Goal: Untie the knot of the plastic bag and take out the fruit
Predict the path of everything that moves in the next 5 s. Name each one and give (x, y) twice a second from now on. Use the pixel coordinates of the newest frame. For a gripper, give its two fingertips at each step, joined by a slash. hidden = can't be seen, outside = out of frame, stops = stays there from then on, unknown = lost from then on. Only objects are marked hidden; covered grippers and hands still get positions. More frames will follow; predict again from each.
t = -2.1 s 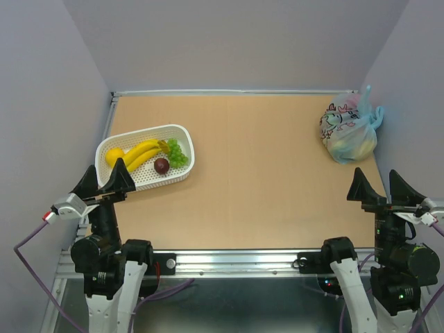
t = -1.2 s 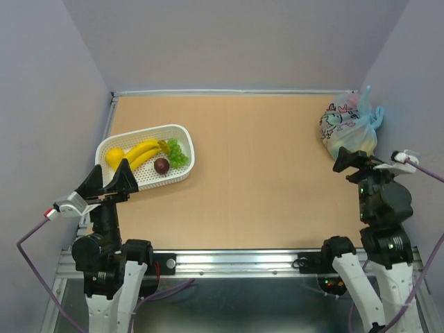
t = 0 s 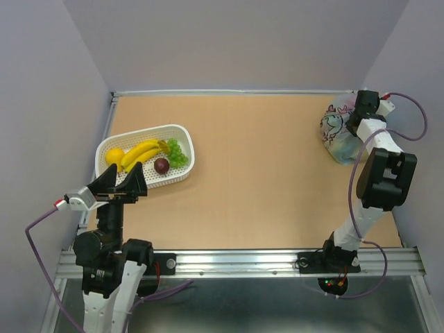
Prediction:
light blue printed plastic bag: (348, 129) (312, 142) (245, 179) (254, 192) (254, 194) (254, 190) (248, 172) (242, 173) (244, 169) (255, 159) (256, 176)
green pear: hidden hidden (262, 205) (262, 210) (263, 210) (261, 205) (249, 186) (244, 190) (243, 191) hidden (250, 199)
yellow fruit with green leaf: hidden (321, 157) hidden hidden hidden hidden hidden hidden (266, 164) hidden (283, 166)
robot's left gripper: (115, 162)/(139, 159) (139, 154)/(161, 154) (182, 153)/(200, 152) (227, 141)/(246, 148) (234, 172)/(245, 179) (241, 181)/(241, 181) (205, 140)/(205, 140) (219, 139)/(219, 139) (209, 139)/(209, 139) (206, 137)/(209, 137) (226, 156)/(250, 154)
robot's right gripper: (355, 130)/(355, 130) (304, 127)/(304, 127) (265, 179)/(265, 179) (273, 178)/(273, 178) (273, 178)/(273, 178) (276, 178)/(276, 178) (300, 165)/(300, 165) (265, 159)/(284, 153) (278, 151)/(278, 151) (307, 138)/(307, 138) (287, 159)/(287, 159)

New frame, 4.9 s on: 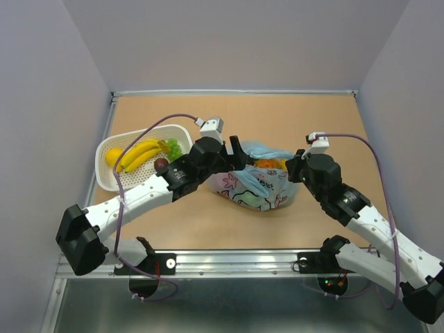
light blue printed plastic bag: (255, 177) (258, 174) (259, 170) (259, 167) (255, 168) (248, 175) (245, 179) (246, 177) (243, 173) (248, 186) (246, 187)
small yellow-orange fruit: hidden hidden hidden hidden hidden hidden (264, 207) hidden hidden (268, 198) (265, 200)
small pineapple: (265, 167) (264, 167) (261, 166) (259, 166) (256, 166) (246, 171) (244, 173) (251, 172) (260, 174) (260, 178) (256, 182)
yellow fruit with green leaf: (283, 166) hidden hidden hidden (284, 166) (285, 170) (287, 174) hidden hidden (276, 175) (281, 177)
robot's left gripper: (222, 156)/(245, 155) (228, 161)/(251, 159) (195, 143)/(216, 139) (215, 139)/(215, 139) (215, 135)/(215, 135) (214, 136)/(214, 136) (213, 138)/(213, 138) (195, 136)/(215, 137) (238, 164)/(254, 168) (218, 217)/(227, 218) (217, 205)/(226, 205)
robot's right gripper: (287, 161)/(287, 161) (286, 160)/(286, 160) (318, 157)/(318, 157) (289, 156)/(309, 155) (257, 123)/(271, 115) (236, 213)/(242, 206) (231, 214)/(242, 204) (255, 183)/(272, 177) (280, 184)/(280, 184) (295, 176)/(295, 176) (287, 195)/(287, 195)

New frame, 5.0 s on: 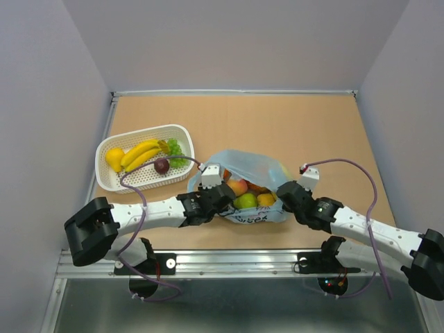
green pear: (246, 202) (243, 195) hidden hidden hidden (246, 171) (194, 133) (153, 140) (140, 171) hidden (133, 178)
pink-orange peach: (237, 187) (239, 178) hidden hidden hidden hidden (238, 176) (238, 176) (238, 176) (238, 176) hidden
small pineapple: (255, 182) (254, 179) (258, 175) stops
robot's left gripper: (216, 201)/(225, 200) (221, 185)/(236, 185) (239, 185)/(260, 188) (231, 191)/(253, 193) (236, 188)/(256, 191) (237, 169)/(253, 171) (187, 126)/(204, 122) (138, 157)/(152, 150) (132, 161)/(154, 150) (190, 165)/(213, 163) (233, 167)/(253, 179)

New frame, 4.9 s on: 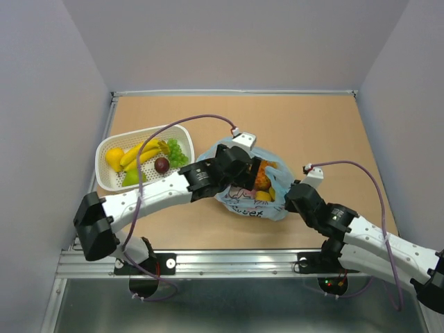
pink-orange peach: hidden hidden hidden (246, 144) hidden (144, 160) (147, 169) stops
robot's left gripper: (230, 168)/(253, 177) (235, 167)/(248, 185) (233, 169)/(243, 185) (242, 157)/(256, 173) (157, 131)/(178, 128) (131, 161)/(149, 153) (132, 157)/(155, 148) (212, 167)/(234, 171) (246, 200)/(265, 208) (250, 209)/(271, 218) (257, 198)/(277, 203)

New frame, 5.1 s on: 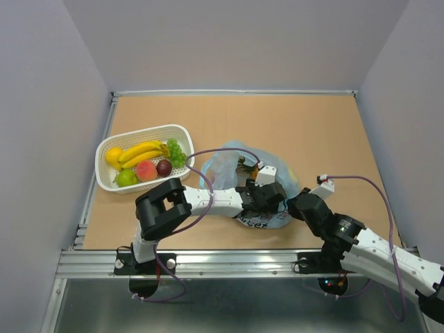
light blue printed plastic bag: (251, 185) (250, 184) (250, 184) (251, 184) (251, 183) (253, 183) (252, 183) (255, 179) (255, 178) (254, 177) (257, 172)
small yellow-orange fruit: hidden hidden hidden (171, 162) hidden (176, 170) (176, 170) hidden hidden (176, 170) (176, 170)
small pineapple: (260, 176) (260, 176) (260, 176) (260, 175) (260, 174) (262, 174) (262, 175) (262, 174) (262, 175) (259, 177) (247, 186)
robot's left gripper: (255, 199)/(273, 203) (249, 191)/(267, 195) (181, 140)/(199, 135) (159, 159)/(181, 151) (188, 159)/(211, 155) (239, 174)/(259, 168) (236, 172)/(251, 160) (243, 163)/(257, 150) (250, 162)/(257, 156) (252, 155)/(252, 155) (248, 160)/(248, 160)
robot's right gripper: (288, 201)/(288, 201) (288, 200)/(288, 200) (289, 200)/(289, 200) (289, 200)/(289, 200) (289, 198)/(289, 198) (290, 196)/(290, 196) (289, 195)/(289, 195) (284, 198)/(284, 198) (282, 199)/(282, 199) (285, 197)/(285, 197) (293, 186)/(293, 186)

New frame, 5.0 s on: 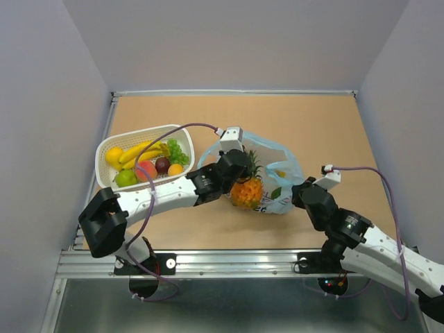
light blue printed plastic bag: (257, 172) (255, 172) (253, 172) (253, 172) (253, 172) (252, 174) (251, 179) (253, 185) stops
small pineapple: (247, 186) (202, 166) (167, 154) (171, 147) (176, 148) stops
yellow fruit with green leaf: (283, 175) (284, 174) (284, 173) (284, 173) (284, 173) (286, 174) (290, 175) (293, 179) stops
robot's left gripper: (248, 160)/(248, 160) (208, 142)/(208, 142) (154, 132)/(154, 132) (158, 121)/(167, 120) (154, 118)/(179, 115) (231, 155)/(254, 161) (263, 195)/(284, 206) (258, 198)/(279, 207) (262, 187)/(283, 194) (260, 183)/(282, 190) (260, 182)/(281, 190)
robot's right gripper: (293, 186)/(293, 186) (295, 187)/(295, 187) (294, 186)/(294, 186) (294, 187)/(294, 187) (294, 187)/(294, 187) (292, 188)/(292, 188) (293, 204)/(293, 204) (297, 215)/(297, 216) (294, 212)/(295, 213) stops

